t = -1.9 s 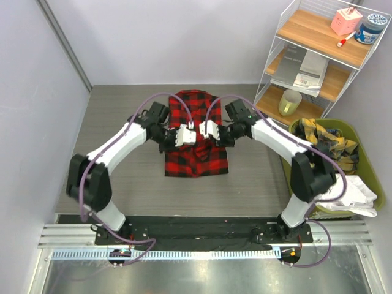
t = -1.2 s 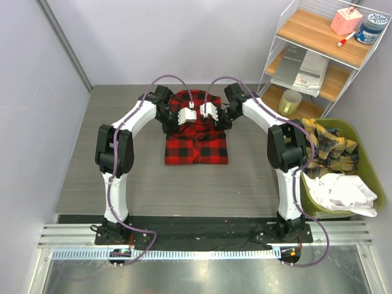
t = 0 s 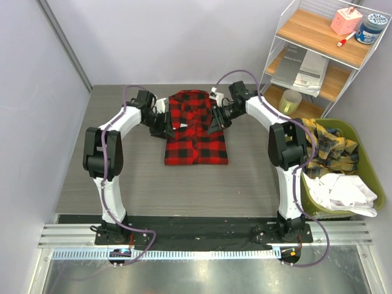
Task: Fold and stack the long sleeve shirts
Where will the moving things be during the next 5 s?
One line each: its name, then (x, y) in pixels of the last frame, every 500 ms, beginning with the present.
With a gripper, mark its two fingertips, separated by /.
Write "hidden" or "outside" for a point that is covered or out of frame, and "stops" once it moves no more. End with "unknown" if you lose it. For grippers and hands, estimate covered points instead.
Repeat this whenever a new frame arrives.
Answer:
red and black plaid shirt: (196, 129) (196, 129) (196, 129) (196, 129) (195, 129) (195, 130) (195, 130) (195, 130) (195, 130) (194, 131) (195, 139)
robot's left gripper: (168, 138)/(175, 137) (171, 134)/(177, 133) (171, 125)/(177, 125) (168, 123)/(177, 126) (174, 146)/(182, 147) (188, 154)/(194, 149) (180, 161)/(185, 156) (180, 165)/(186, 160) (180, 148)/(184, 146) (182, 142)/(187, 137) (175, 150)/(181, 147)
robot's right gripper: (207, 134)/(209, 134) (206, 146)/(207, 146) (205, 142)/(207, 141) (200, 135)/(202, 135) (203, 136)/(208, 135) (198, 157)/(204, 159) (205, 156)/(209, 162) (206, 161)/(211, 165) (209, 150)/(212, 152) (199, 137)/(201, 138) (200, 147)/(203, 148)

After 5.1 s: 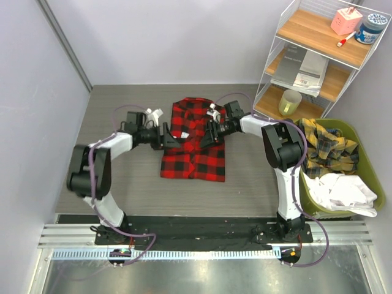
red and black plaid shirt: (195, 140) (196, 140) (196, 140) (196, 156) (196, 171) (195, 166) (195, 166) (195, 166) (196, 169) stops
robot's left gripper: (173, 148)/(180, 146) (177, 172)/(180, 185) (185, 173)/(186, 180) (189, 180)/(189, 180) (189, 197)/(189, 197) (188, 152)/(189, 155) (182, 151)/(185, 159) (192, 160)/(194, 167) (194, 168)/(194, 171) (193, 177)/(193, 177) (195, 169)/(195, 169)
robot's right gripper: (200, 147)/(203, 148) (188, 145)/(191, 144) (190, 148)/(192, 148) (188, 151)/(193, 149) (200, 119)/(206, 115) (200, 135)/(204, 133) (202, 136)/(207, 134) (196, 128)/(200, 126) (189, 140)/(192, 139) (192, 149)/(195, 148) (195, 139)/(197, 138)

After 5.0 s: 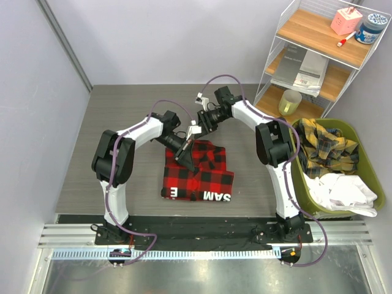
red and black plaid shirt: (197, 172) (196, 169) (196, 165) (195, 164) (196, 173) (195, 185) (196, 186) (197, 183) (197, 181) stops
robot's left gripper: (195, 170)/(195, 170) (194, 159)/(194, 159) (191, 150)/(191, 150) (191, 146)/(191, 146) (191, 153)/(191, 153) (192, 173)/(192, 173) (194, 168)/(194, 168) (195, 161)/(195, 161) (195, 156)/(196, 156) (178, 147)/(183, 150) (176, 158)/(180, 160)
robot's right gripper: (194, 139)/(197, 137) (195, 149)/(196, 148) (197, 149)/(197, 148) (199, 143)/(201, 142) (198, 135)/(199, 134) (200, 147)/(201, 147) (199, 154)/(199, 154) (201, 164)/(201, 164) (201, 155)/(203, 153) (218, 143)/(223, 138) (225, 161)/(227, 159)

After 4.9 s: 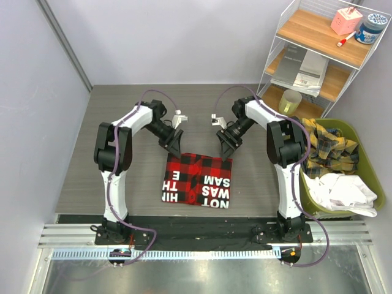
red and black plaid shirt: (197, 181) (197, 170) (197, 164) (197, 164) (197, 164) (198, 164) (198, 164) (197, 164) (189, 168) stops
robot's left gripper: (177, 155)/(181, 157) (175, 151)/(175, 151) (171, 148)/(174, 148) (151, 108)/(166, 119) (183, 172)/(193, 166) (184, 178)/(193, 171) (181, 168)/(188, 165) (180, 159)/(188, 151) (174, 164)/(183, 158) (148, 159)/(156, 150) (150, 159)/(158, 153)
robot's right gripper: (223, 160)/(227, 157) (225, 152)/(225, 152) (219, 141)/(223, 139) (225, 112)/(237, 104) (198, 165)/(206, 169) (206, 174)/(213, 181) (218, 158)/(225, 162) (206, 149)/(214, 153) (187, 152)/(193, 144) (188, 155)/(190, 141) (201, 175)/(204, 166)

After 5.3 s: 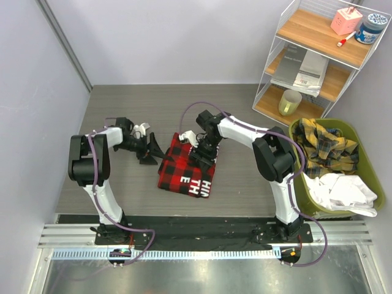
red and black plaid shirt: (188, 167) (191, 165) (192, 164) (192, 164) (192, 164) (179, 154) (159, 140) (136, 115) (167, 142) (169, 147) (169, 149)
robot's left gripper: (158, 163)/(165, 157) (165, 162)/(170, 155) (168, 160)/(171, 154) (170, 162)/(173, 157) (175, 162)/(177, 157) (177, 160)/(177, 160) (144, 125)/(144, 125) (152, 131)/(152, 131) (180, 146)/(185, 152) (175, 129)/(185, 138) (155, 167)/(159, 172)
robot's right gripper: (204, 172)/(206, 164) (207, 165)/(209, 157) (195, 156)/(198, 150) (193, 161)/(197, 156) (193, 161)/(197, 156) (193, 161)/(199, 155) (209, 146)/(220, 140) (213, 146)/(224, 141) (220, 146)/(232, 143) stops

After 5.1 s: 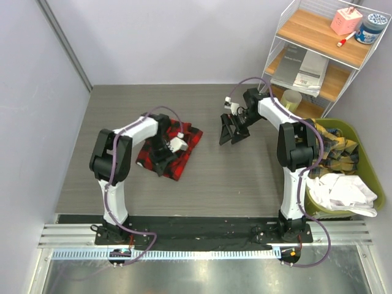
red and black plaid shirt: (169, 149) (186, 159) (187, 161) (191, 166) (196, 169) (196, 168) (196, 167) (196, 165) (196, 165) (195, 164) (194, 162)
robot's left gripper: (158, 170)/(162, 176) (193, 147)/(199, 152) (163, 138)/(169, 140) (173, 172)/(178, 174) (158, 147)/(163, 148) (164, 153)/(168, 155) (164, 151)/(164, 151) (161, 144)/(167, 146) (169, 155)/(173, 157) (167, 153)/(167, 153) (164, 152)/(164, 152)
robot's right gripper: (221, 144)/(232, 143) (220, 135)/(231, 133) (218, 156)/(227, 153) (228, 147)/(236, 144) (222, 141)/(227, 138) (219, 148)/(222, 145) (222, 147)/(222, 147) (227, 138)/(233, 134) (216, 145)/(221, 141) (220, 151)/(220, 151) (220, 148)/(220, 148)

